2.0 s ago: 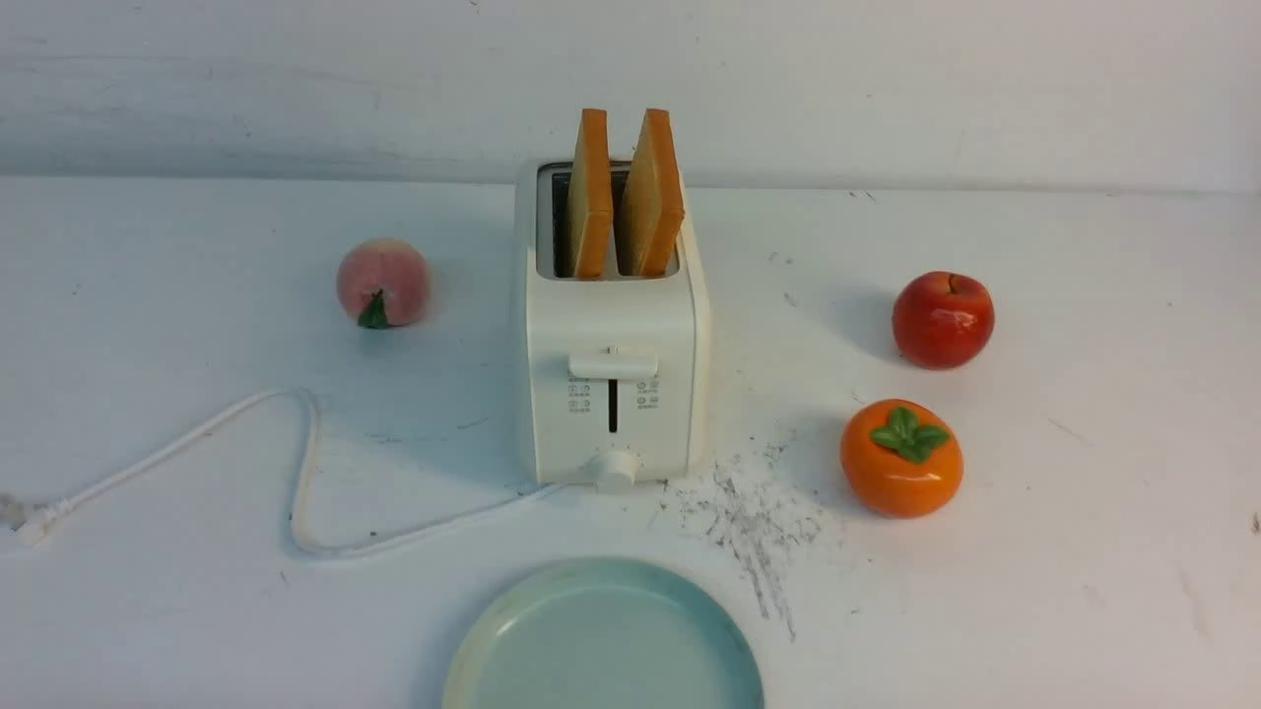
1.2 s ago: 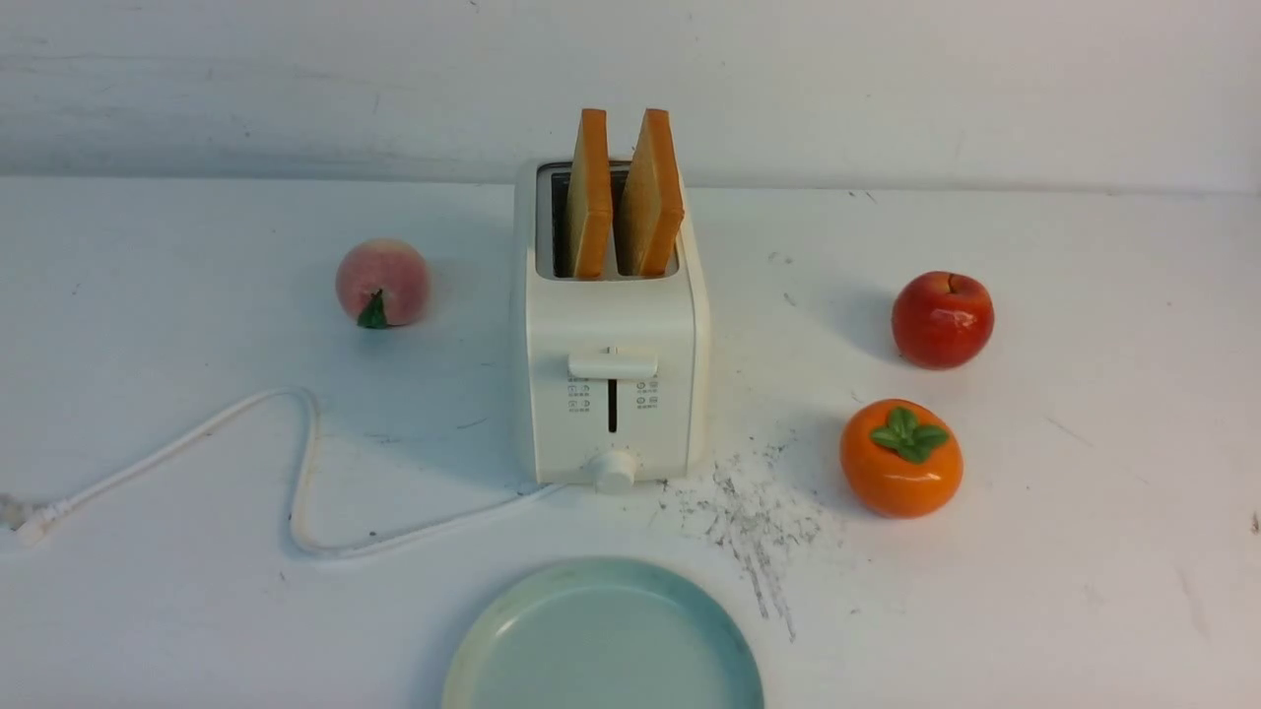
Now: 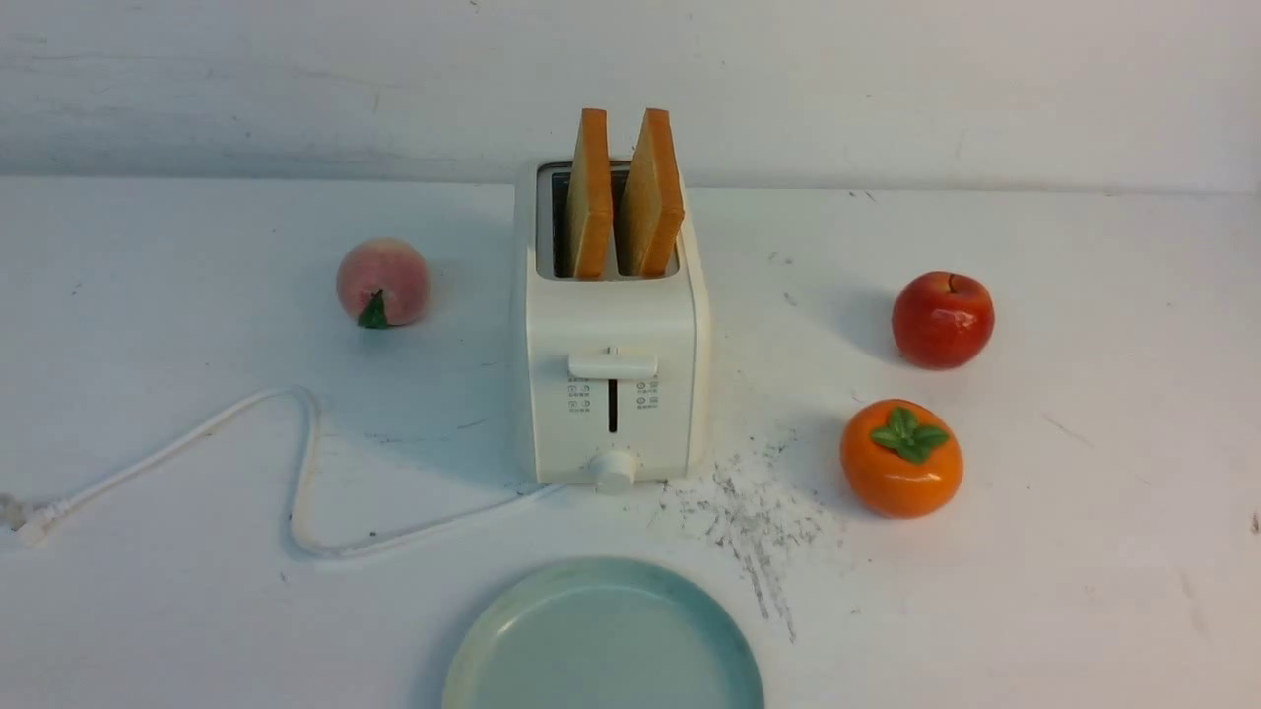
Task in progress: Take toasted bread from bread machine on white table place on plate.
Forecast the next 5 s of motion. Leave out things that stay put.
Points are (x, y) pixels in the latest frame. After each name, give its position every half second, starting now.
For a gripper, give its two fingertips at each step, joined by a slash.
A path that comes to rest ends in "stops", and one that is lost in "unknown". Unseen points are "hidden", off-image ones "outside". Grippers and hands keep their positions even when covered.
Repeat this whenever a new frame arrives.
slice of toast: (589, 203) (589, 203) (589, 203) (589, 203) (589, 203) (554, 204) (559, 126) (584, 348) (614, 687) (609, 694) (601, 705)
robot's left gripper: outside (60, 417)/(60, 417) (316, 345)/(316, 345) (471, 211)/(481, 210) (544, 190)/(621, 187) (537, 192)/(546, 192) outside (568, 486)/(576, 491) (573, 663)/(577, 670) (562, 654)/(567, 662) (441, 497)/(490, 540)
robot's right gripper: outside outside outside (1178, 655)/(1218, 652) (1177, 650)/(1217, 647) (1173, 616)/(1212, 615) (1168, 565)/(1207, 565) (1168, 578)/(1209, 577) (1167, 571)/(1208, 570) (1164, 571)/(1207, 570) (1132, 412)/(1171, 404)

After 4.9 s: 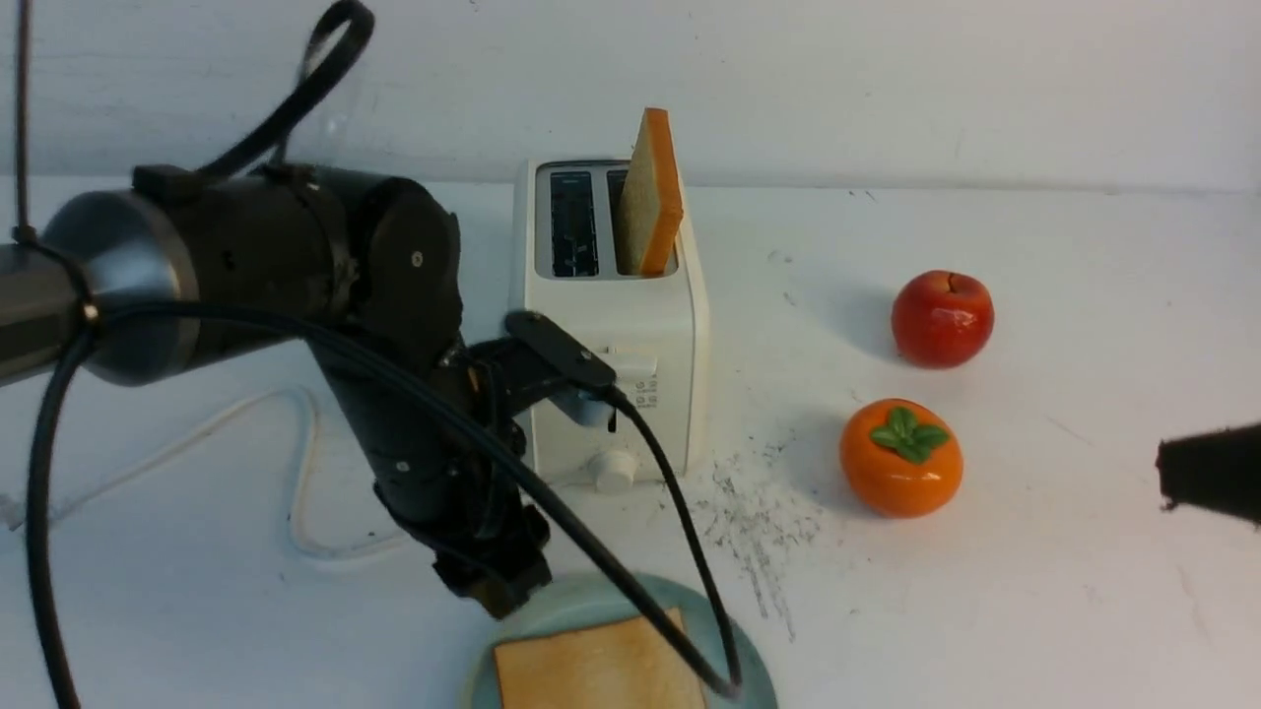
slice of toast: (652, 201) (652, 201) (654, 201) (676, 101) (739, 260) (637, 634) (630, 641) (622, 648) stops
robot's left gripper: (482, 571)/(523, 623) (227, 320)/(227, 320) (0, 630)/(0, 630) outside outside outside outside outside outside (5, 701)/(5, 701) (144, 571)/(144, 571)
robot's right gripper: (1160, 485)/(1202, 481) (823, 290)/(850, 282) (640, 188)/(712, 189) (677, 121)/(695, 120) (823, 236)/(836, 225) (692, 618)/(695, 604) (653, 635)/(662, 621) (706, 667)/(718, 635) (758, 577)/(787, 553) (989, 380)/(989, 380) outside

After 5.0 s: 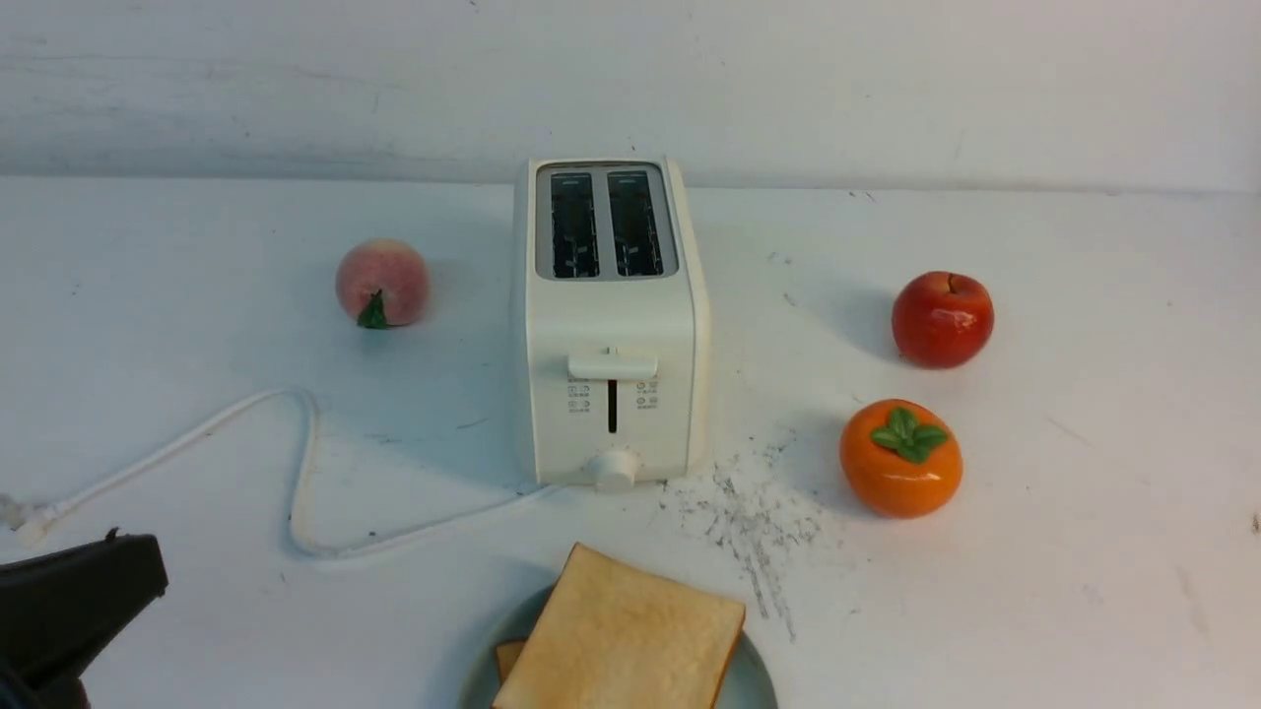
robot's left gripper: (144, 571)/(144, 571) (170, 528)/(170, 528) (170, 525)/(171, 525) (131, 561)/(133, 561) outside outside stops

